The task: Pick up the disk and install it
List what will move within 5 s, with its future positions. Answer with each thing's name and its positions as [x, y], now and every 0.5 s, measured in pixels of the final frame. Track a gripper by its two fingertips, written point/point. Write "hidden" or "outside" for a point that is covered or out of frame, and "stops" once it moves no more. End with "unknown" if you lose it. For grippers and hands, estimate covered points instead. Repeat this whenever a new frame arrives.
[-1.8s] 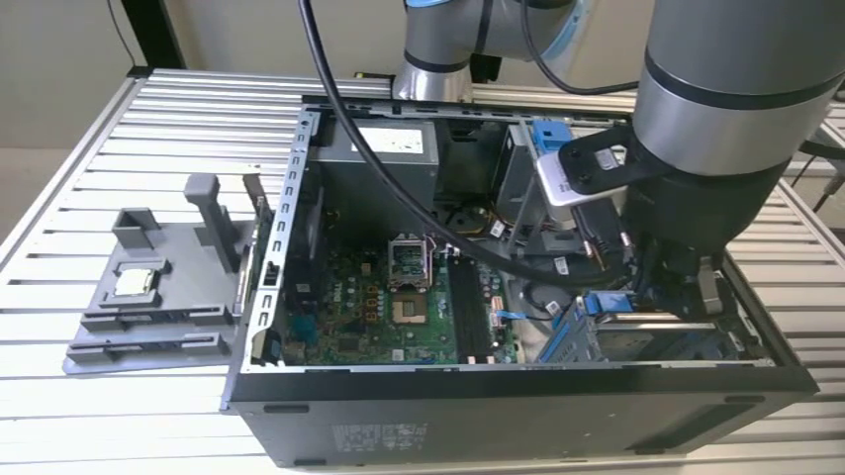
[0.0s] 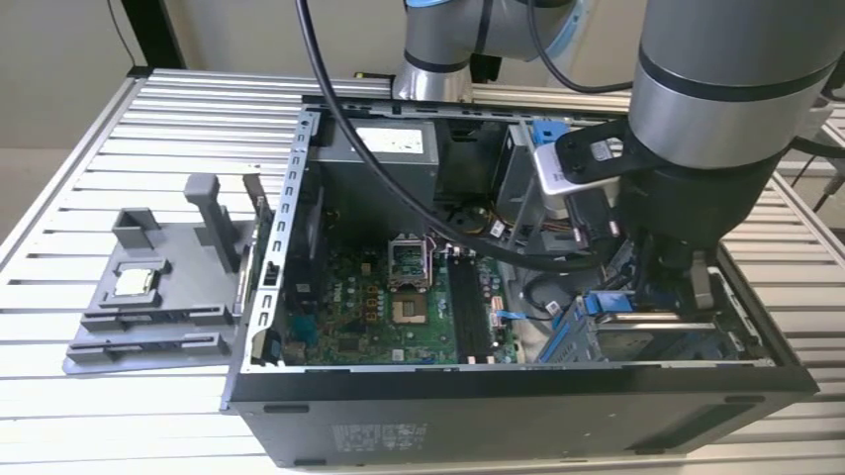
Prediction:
gripper: [656, 294]/[656, 294] [656, 296]/[656, 296] [655, 297]/[655, 297] [654, 297]/[654, 297] [654, 295]/[654, 295] [652, 297]/[652, 297] [648, 303]/[648, 303] [648, 303]/[648, 303] [636, 256]/[667, 341] [648, 240]/[681, 327] [651, 234]/[686, 322]

